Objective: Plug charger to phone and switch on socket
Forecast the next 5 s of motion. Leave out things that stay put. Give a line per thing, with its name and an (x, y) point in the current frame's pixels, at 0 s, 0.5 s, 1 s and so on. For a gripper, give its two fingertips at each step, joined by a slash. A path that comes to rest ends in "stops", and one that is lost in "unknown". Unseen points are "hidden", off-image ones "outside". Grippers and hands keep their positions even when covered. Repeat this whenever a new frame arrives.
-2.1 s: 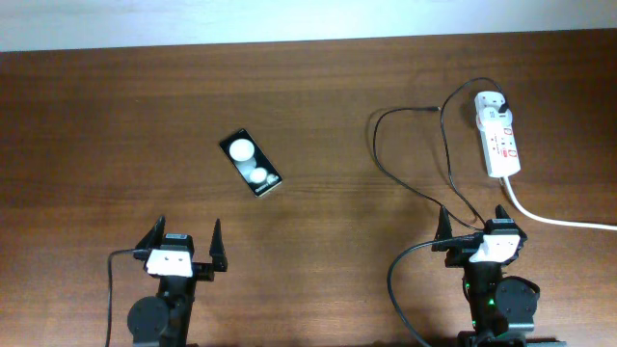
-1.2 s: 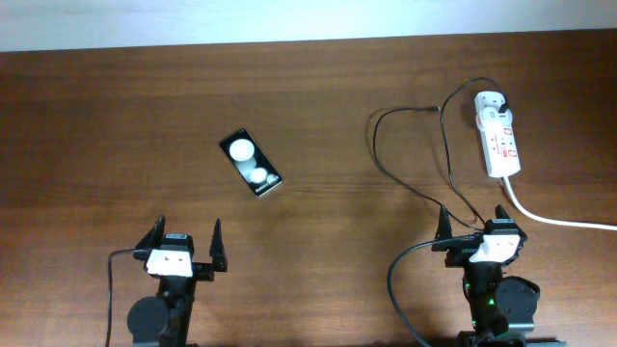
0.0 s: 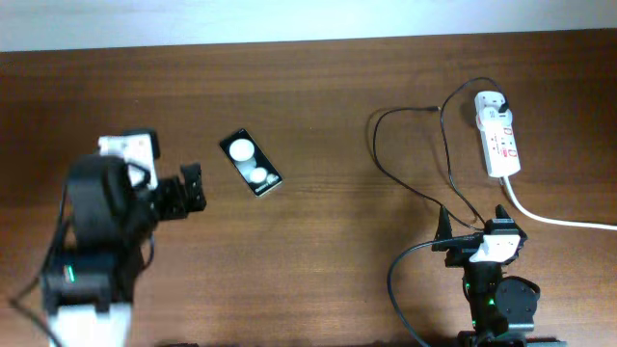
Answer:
black Galaxy phone: (251, 163) (251, 163) (251, 163) (251, 163) (251, 163) (248, 166) (249, 177) (254, 190) (259, 204) (279, 195) (287, 183)
robot's left gripper: (142, 180)/(197, 172) (189, 183)/(235, 160) (219, 161)/(257, 135) (237, 174)/(272, 153) (238, 176)/(270, 153) (240, 172)/(264, 155) (222, 140)/(252, 124) (158, 148)/(201, 128) (242, 210)/(269, 191) (268, 196)/(290, 173) (277, 191)/(295, 164)
robot's right gripper: (444, 207)/(496, 207) (444, 208)/(496, 207) (444, 208)/(496, 207) (444, 208)/(496, 207) (444, 208)/(496, 207) (444, 208)/(496, 207) (444, 208)/(496, 207) (444, 208)/(496, 207) (444, 208)/(496, 207) (394, 238)/(410, 228) (389, 230)/(405, 229)

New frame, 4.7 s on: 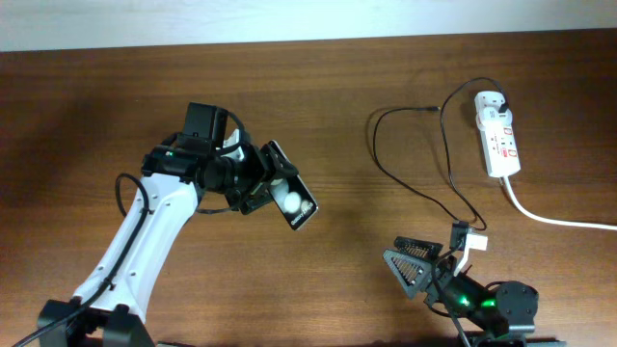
black Galaxy phone: (285, 191) (288, 177) (292, 173) (294, 172) (290, 176) (287, 181) (285, 184) (278, 181) (275, 180) (283, 177) (292, 174)
robot's left gripper: (274, 195)/(294, 171) (279, 188)/(294, 159) (286, 181)/(299, 150) (290, 180)/(303, 149) (246, 176)/(268, 141) (235, 216)/(240, 183) (270, 189)/(265, 161) (273, 179)/(271, 167) (275, 175)/(275, 174) (257, 154)/(257, 153) (303, 169)/(303, 169)
robot's right gripper: (386, 252)/(396, 240) (354, 211)/(384, 203) (299, 177)/(321, 173) (299, 175)/(307, 175) (302, 178)/(302, 178) (299, 181)/(300, 182) (291, 189)/(291, 189) (286, 187)/(286, 187) (281, 190)/(285, 208) (335, 231)/(375, 250) (393, 223)/(433, 249)

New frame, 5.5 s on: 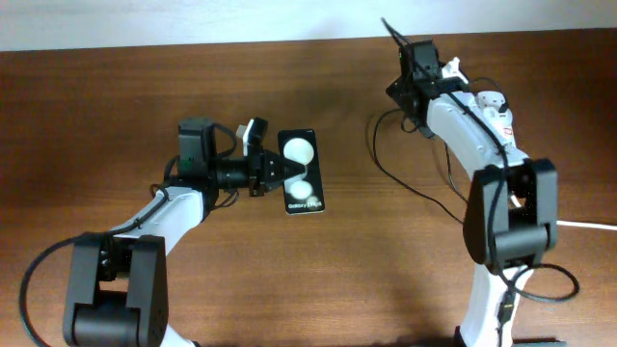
black Galaxy phone: (301, 172) (292, 168) (283, 164) (277, 162) (276, 162) (303, 153) (297, 151) (290, 150) stops
black charger cable: (441, 156) (442, 168) (444, 181) (446, 187) (449, 185) (431, 205) (423, 202) (417, 200) stops
robot's left gripper: (303, 169)/(303, 168) (303, 169)/(303, 168) (303, 169)/(303, 168) (272, 156)/(272, 156) (278, 159)/(278, 158) (305, 147)/(305, 147) (306, 152)/(306, 152) (292, 147)/(292, 147) stops
robot's right gripper: (405, 89)/(431, 119) (397, 120)/(397, 120) (371, 208)/(389, 207) (378, 199)/(390, 202) (398, 192)/(398, 192) (314, 244)/(315, 244) (310, 239)/(310, 239) (300, 233)/(301, 233) (298, 235)/(298, 235) (297, 235)/(298, 235) (296, 230)/(296, 230)

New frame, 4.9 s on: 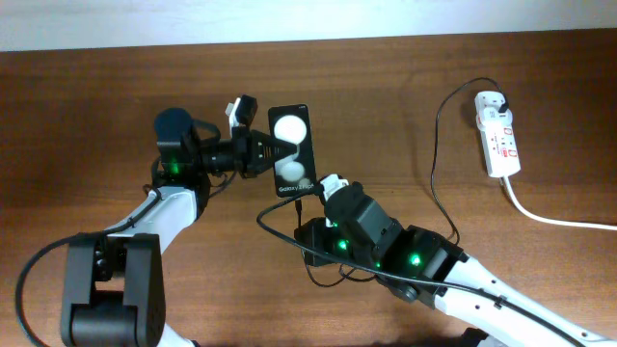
black Galaxy phone: (292, 150) (293, 152) (294, 158) (296, 171) (298, 184) (297, 184) (296, 181) stops
robot's left gripper: (296, 150)/(296, 149) (297, 154)/(297, 154) (293, 150)/(293, 150) (333, 153)/(333, 153) (301, 181)/(303, 180) (267, 173)/(299, 168) (120, 168)/(182, 156) (54, 293)/(128, 280) outside (119, 241)/(174, 228) (163, 225)/(212, 220)
robot's right gripper: (298, 232)/(298, 232) (293, 222)/(304, 221) (293, 214)/(293, 214) (363, 244)/(384, 238) (388, 261)/(412, 254) (391, 259)/(423, 252) (406, 197)/(463, 204) (420, 181)/(479, 194) (420, 184)/(480, 196) (421, 188)/(481, 199) (423, 192)/(484, 203)

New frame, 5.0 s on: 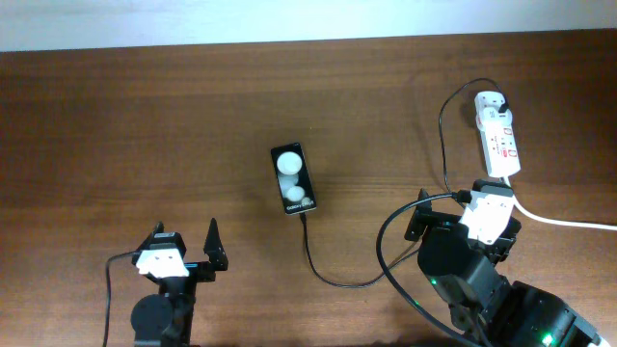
robot's right gripper: (423, 192)/(484, 203) (414, 201)/(473, 208) (488, 186)/(490, 186) (517, 159)/(517, 159) (516, 128)/(516, 128) (516, 128)/(516, 128) (508, 128)/(508, 128) (540, 138)/(540, 139) (568, 117)/(568, 118) (544, 154)/(607, 191) (492, 205)/(561, 208)

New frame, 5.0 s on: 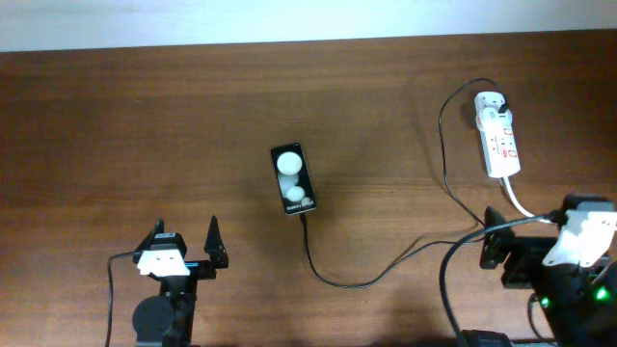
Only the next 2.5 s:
robot's right gripper: (492, 205)/(561, 208) (457, 207)/(515, 203) (439, 206)/(491, 201) (437, 209)/(488, 206) stops

